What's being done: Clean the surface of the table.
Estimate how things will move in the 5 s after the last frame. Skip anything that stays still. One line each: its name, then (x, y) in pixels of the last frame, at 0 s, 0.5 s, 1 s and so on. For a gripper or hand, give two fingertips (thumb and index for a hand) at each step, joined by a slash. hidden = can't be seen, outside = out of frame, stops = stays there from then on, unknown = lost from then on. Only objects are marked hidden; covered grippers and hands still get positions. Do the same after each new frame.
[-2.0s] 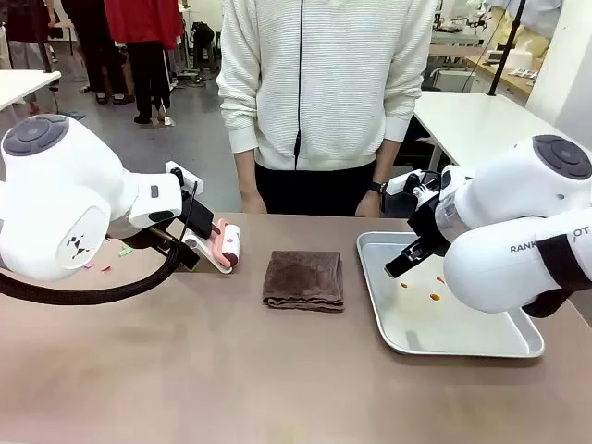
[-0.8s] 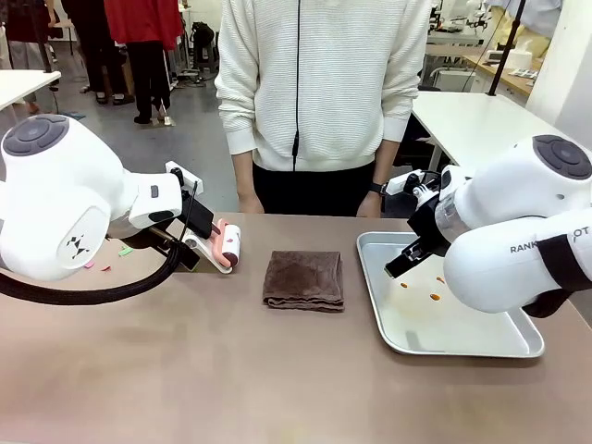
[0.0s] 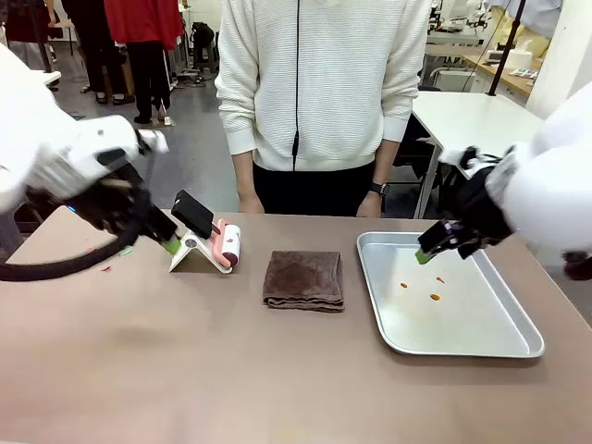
robot's left gripper: (177, 253)/(139, 243) (98, 187)/(64, 201) outside outside outside outside outside (113, 153)/(89, 185) (153, 193)/(124, 216) (166, 200)/(137, 223) (177, 194)/(150, 219)
robot's right gripper: (458, 255)/(418, 258) (496, 244)/(475, 214) (581, 243)/(587, 196) outside outside outside (569, 230)/(565, 185) (428, 245)/(396, 214) (360, 258)/(324, 234) (342, 271)/(306, 254) (342, 274)/(307, 257)

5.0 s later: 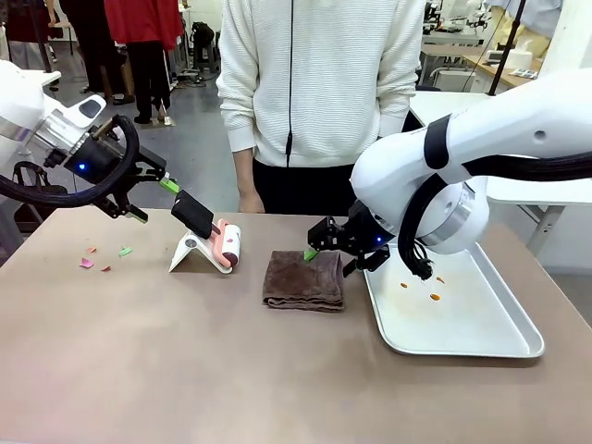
pink lint roller with black handle: (211, 229) (211, 229) (211, 229) (211, 229) (211, 229) (211, 229) (212, 228) (214, 227) (216, 226) (214, 224) (206, 216)
robot's left gripper: (177, 194)/(150, 219) (180, 196)/(153, 221) (199, 197)/(173, 222) (202, 199)/(176, 224) (210, 199)/(185, 225) (216, 198)/(190, 224) (213, 202)/(192, 224) (205, 206)/(192, 218) (204, 210)/(197, 216) (202, 209)/(195, 215) (190, 198)/(185, 205)
robot's right gripper: (342, 274)/(307, 257) (342, 277)/(306, 261) (345, 282)/(309, 274) (341, 273)/(303, 267) (341, 276)/(304, 271) (346, 280)/(307, 275) (337, 282)/(315, 279) (333, 279)/(319, 277) (326, 277)/(323, 277) (326, 277)/(323, 277) (320, 267)/(318, 266)

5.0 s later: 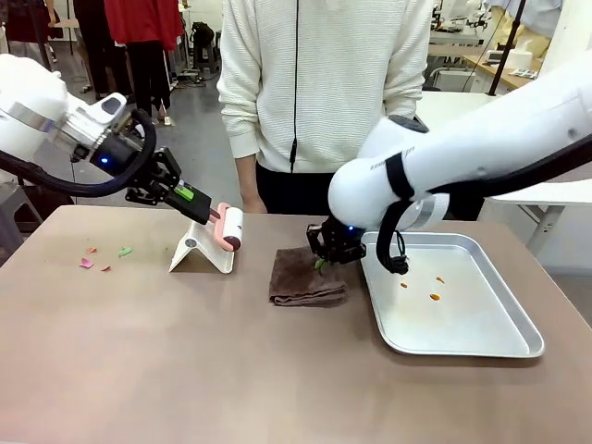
pink lint roller with black handle: (206, 216) (140, 206) (72, 200) (16, 203) (3, 234) (0, 241) stops
brown folded towel: (307, 277) (332, 238) (409, 224) (502, 226) (514, 228) (517, 227) (517, 227) (517, 227) (517, 227) (517, 227) (505, 240)
hand on the right: outside outside outside (359, 229)/(365, 242) (357, 229)/(363, 242) (356, 228)/(362, 241) (354, 227)/(360, 240) (347, 181)/(344, 189) (375, 191)/(408, 213) stops
robot's left gripper: (190, 198)/(185, 205) (121, 185)/(121, 194) (30, 193)/(36, 203) outside outside outside stops
robot's right gripper: (320, 267)/(318, 266) (314, 212)/(312, 210) (417, 221)/(418, 217) (532, 203)/(534, 198) (533, 208)/(535, 204) (534, 207)/(536, 203) (534, 207)/(536, 203) (534, 207)/(536, 203) (534, 207)/(536, 203) (534, 207)/(536, 203) (523, 217)/(524, 213)

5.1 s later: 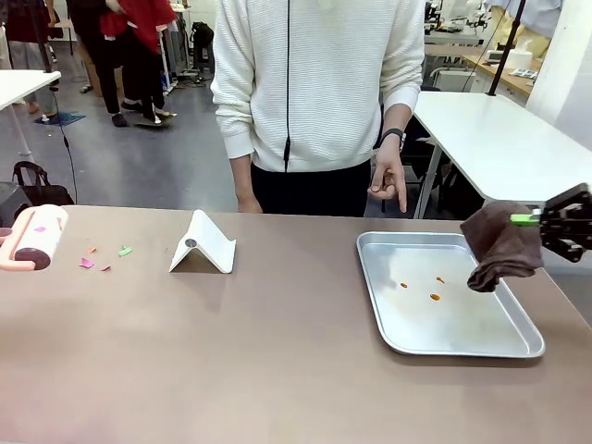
brown folded towel: (501, 244) (495, 253) (486, 268) (469, 274) (452, 278) (435, 282) (418, 286) (423, 284) (445, 281) (462, 280) (441, 274)
hand on the left: (261, 227)/(254, 240) (259, 226)/(253, 239) (249, 226)/(242, 239) (237, 231)/(231, 243) (228, 238)/(222, 250) (226, 238)/(219, 250) (227, 233)/(221, 246) (236, 228)/(229, 241) (258, 225)/(252, 238) (262, 224)/(255, 237) (264, 224)/(257, 237)
hand on the right: (373, 190)/(404, 212) (368, 191)/(400, 213) (360, 193)/(388, 214) (350, 201)/(349, 207) (351, 226)/(355, 236) (348, 233)/(353, 245) (341, 228)/(347, 241) (343, 224)/(350, 237) (353, 225)/(359, 238) (358, 227)/(364, 240) (361, 228)/(366, 241)
robot's right gripper: (512, 224)/(512, 220) (496, 239)/(494, 237) (485, 255)/(482, 254) (461, 269)/(458, 267) (439, 278)/(436, 276) (409, 282)/(406, 280) (395, 290)/(392, 289) (407, 286)/(404, 286) (430, 283)/(428, 282) (452, 281)/(449, 279) (434, 273)/(431, 272)

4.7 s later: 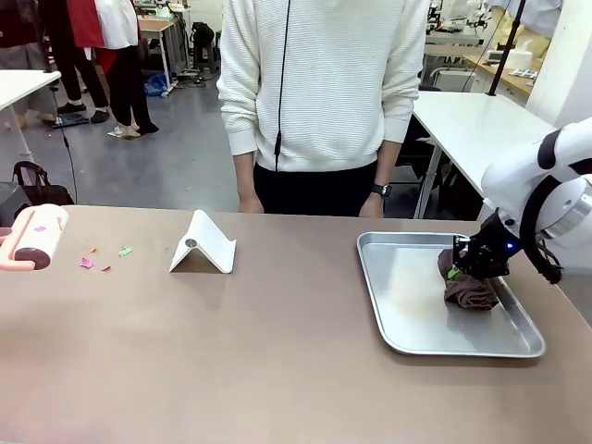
pink lint roller with black handle: (0, 241) (0, 241) (0, 241) (0, 241) (0, 241) (0, 241) (0, 241) (0, 241) (3, 240) (11, 240) (25, 245)
brown folded towel: (467, 279) (423, 270) (426, 241) (465, 223) (513, 229) (521, 232) stops
robot's right gripper: (452, 279)/(449, 278) (410, 264)/(408, 262) (395, 234)/(393, 232) (476, 199)/(477, 195) (533, 212)/(535, 208) stops

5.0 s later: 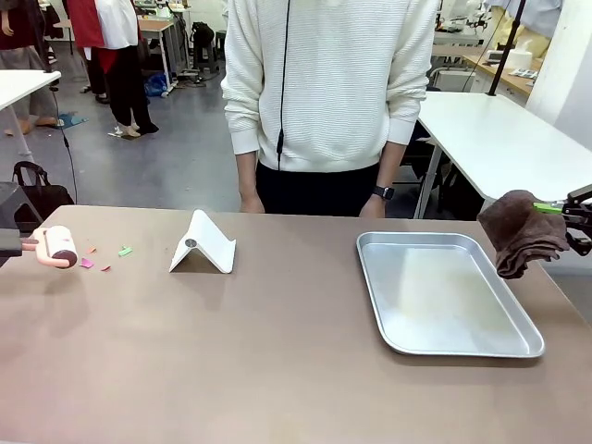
pink lint roller with black handle: (25, 245) (34, 254) (50, 252) (66, 246) (82, 240) (82, 223) (6, 228) (0, 276) (0, 277) (0, 277) (0, 265)
brown folded towel: (522, 231) (522, 231) (522, 231) (522, 231) (522, 231) (522, 231) (522, 231) (522, 231) (522, 231) (522, 231) (511, 219)
pink paper scrap: (86, 264) (86, 264) hidden hidden hidden (124, 221) (57, 223) hidden (0, 271) (0, 271) (8, 263)
orange paper scrap: (92, 250) (92, 250) hidden hidden hidden (124, 212) (68, 213) (0, 255) (7, 255) (10, 255) (22, 246)
robot's left gripper: outside outside (15, 248)/(13, 257) (47, 241)/(44, 250) (72, 233)/(68, 242) (55, 221)/(53, 230) outside outside outside stops

